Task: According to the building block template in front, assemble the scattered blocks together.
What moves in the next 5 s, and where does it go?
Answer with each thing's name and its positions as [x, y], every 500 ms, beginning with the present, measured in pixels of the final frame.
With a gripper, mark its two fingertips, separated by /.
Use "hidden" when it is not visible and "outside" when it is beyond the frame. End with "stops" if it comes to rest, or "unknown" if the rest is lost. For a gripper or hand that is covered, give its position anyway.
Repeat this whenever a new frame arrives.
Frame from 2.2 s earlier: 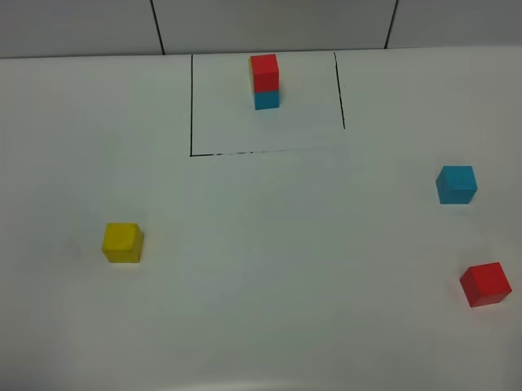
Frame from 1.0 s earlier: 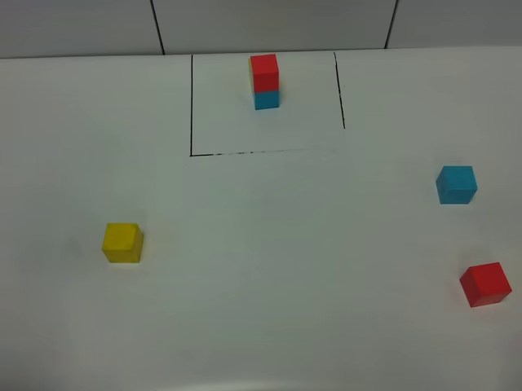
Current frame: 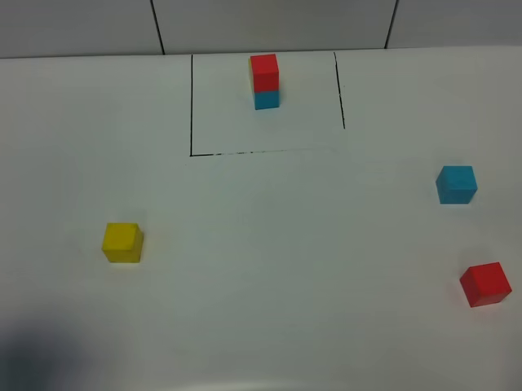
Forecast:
yellow cube: [123, 243] [123, 243] [123, 243] [123, 243] [128, 237] [161, 200] [243, 193] [286, 193] [292, 197] stops
left gripper: outside outside [25, 230]/[103, 230] [79, 237]/[146, 240] [105, 244]/[144, 246] [146, 200]/[172, 212] [234, 191]/[250, 209] [284, 188]/[289, 216] [290, 192]/[294, 221] [291, 184]/[295, 219] [289, 164]/[296, 198]

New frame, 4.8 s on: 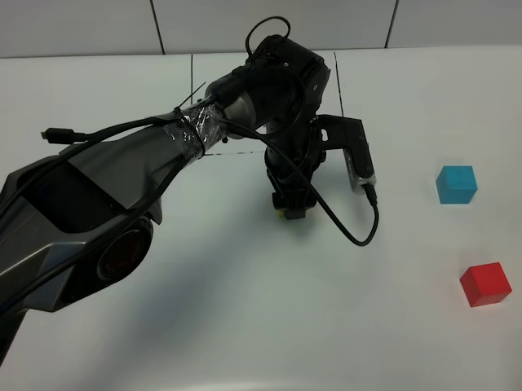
left gripper: [293, 174]/[295, 217] [285, 152]/[296, 179] [261, 126]/[280, 138] [125, 45]/[180, 77] [0, 65]/[19, 78] outside outside outside outside outside outside

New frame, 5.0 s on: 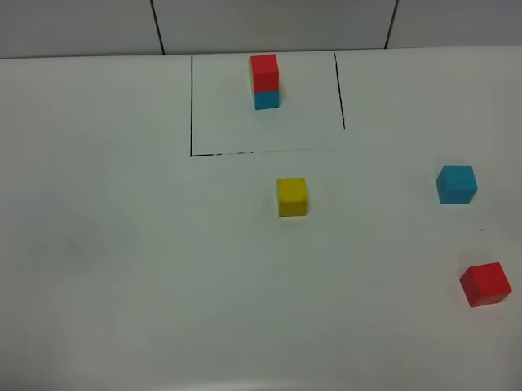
right gripper: outside outside outside [493, 253]/[520, 243] [482, 245]/[520, 235] [469, 214]/[520, 203] [454, 186]/[520, 173] [460, 188]/[520, 173] [452, 185]/[520, 171] [441, 187]/[506, 175] [426, 190]/[481, 177]

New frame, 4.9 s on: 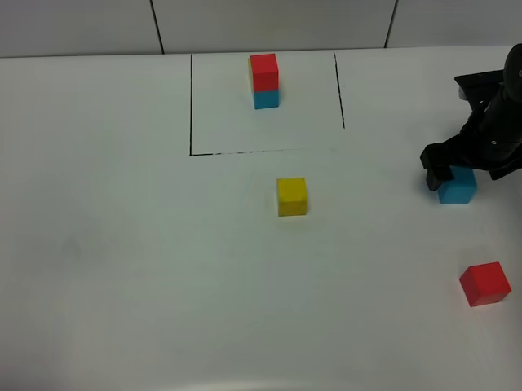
blue cube: [456, 185] [414, 180] [371, 175] [349, 187] [330, 196] [325, 196] [323, 196] stops
right gripper: [432, 189]/[495, 178] [408, 194]/[438, 174] [383, 199]/[381, 169] [363, 208]/[360, 179] [343, 215]/[341, 187] [337, 216]/[334, 187] [334, 217]/[332, 188] [331, 218]/[329, 189] [332, 219]/[329, 188] [334, 210]/[331, 177] [354, 204]/[359, 169]

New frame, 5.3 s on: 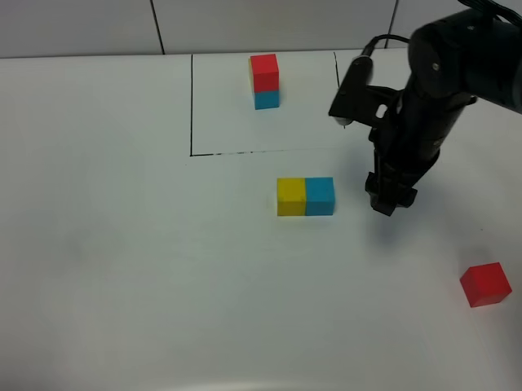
yellow cube: [291, 197] [291, 197] [291, 197] [291, 197] [291, 197] [296, 191] [313, 184] stops
blue cube: [320, 196] [320, 196] [320, 196] [320, 196] [320, 197] [318, 202] [316, 207] [319, 209] stops
right gripper: [381, 213]/[397, 180] [393, 226]/[419, 196] [357, 213]/[370, 178] [314, 215]/[322, 174] [305, 223]/[313, 181] [297, 214]/[314, 190] [298, 199]/[332, 194] [300, 199]/[337, 198] [307, 197]/[356, 192] [344, 194]/[412, 182] [399, 236]/[466, 226]

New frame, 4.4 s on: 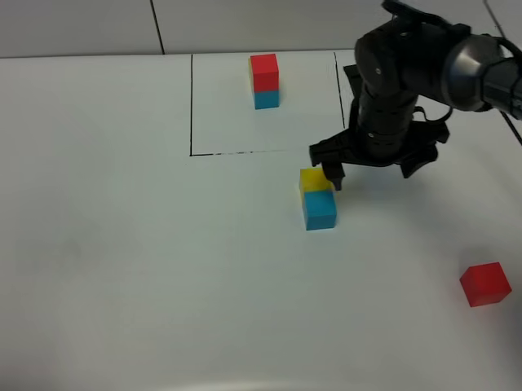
red cube: [485, 284] [485, 284] [485, 284] [485, 284] [485, 284] [463, 248] [416, 197] [343, 194] [326, 196] [324, 192] [325, 190]
right gripper: [338, 189]/[405, 177] [393, 231]/[459, 221] [448, 273]/[513, 264] [458, 282]/[520, 274] [459, 290]/[520, 283] [445, 253]/[488, 247] [397, 201]/[441, 195] [325, 198]/[364, 190] [309, 200]/[345, 193] [306, 195]/[342, 190] [308, 194]/[343, 190]

